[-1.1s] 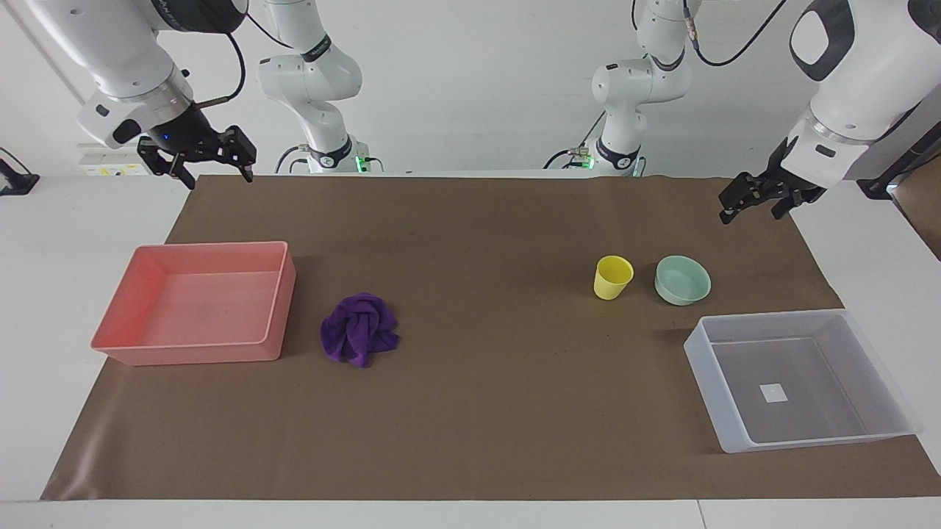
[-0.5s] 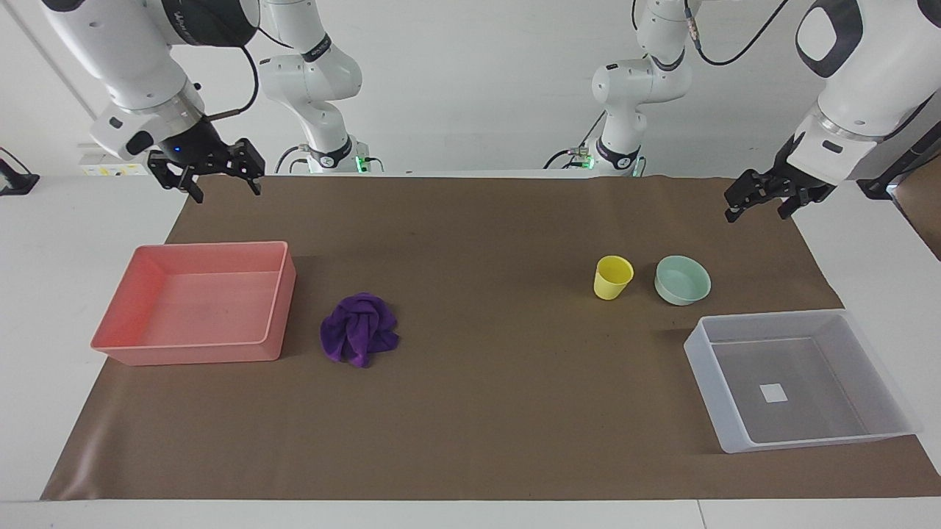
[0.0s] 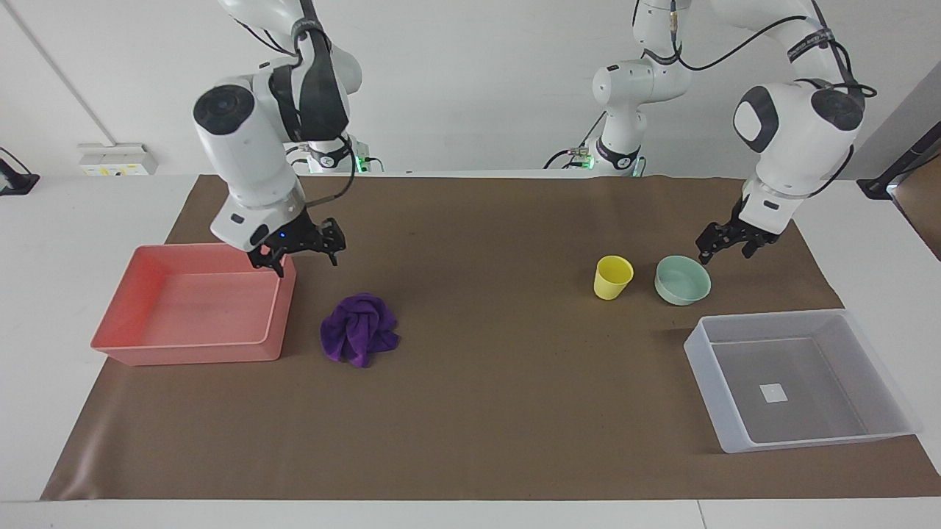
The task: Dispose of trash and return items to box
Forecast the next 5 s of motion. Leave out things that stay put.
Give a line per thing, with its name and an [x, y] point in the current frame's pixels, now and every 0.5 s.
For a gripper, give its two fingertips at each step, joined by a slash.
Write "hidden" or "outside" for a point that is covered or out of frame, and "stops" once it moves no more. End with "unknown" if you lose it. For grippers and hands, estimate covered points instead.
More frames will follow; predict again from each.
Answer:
purple cloth: [359, 329] [359, 329] [359, 329] [357, 324] [325, 292] [258, 257] [224, 263] [221, 282] [226, 290] stops
mint green bowl: [682, 279] [682, 279] [680, 281] [731, 289] [757, 349] [756, 378] stops
yellow cup: [612, 276] [612, 276] [612, 276] [612, 276] [612, 276] [612, 276] [612, 276] [612, 276] [623, 280] [654, 292] [779, 347]
robot's left gripper: [704, 262]/[743, 255] [681, 277]/[710, 271] [697, 282]/[700, 282] [753, 255]/[754, 255] [774, 357]/[775, 356] [786, 367]/[800, 358] [664, 281]/[698, 267] [622, 270]/[653, 259] [629, 274]/[632, 273] [662, 280]/[663, 279] [794, 337]/[795, 336]
robot's right gripper: [284, 275]/[333, 264] [318, 313]/[361, 302] [335, 320]/[359, 314] [343, 311]/[346, 310] [314, 269]/[319, 268] [237, 221]/[241, 221] [193, 233]/[197, 232] [206, 262]/[210, 262] [193, 262]/[224, 258] [214, 238]/[263, 234] [214, 198]/[265, 193]

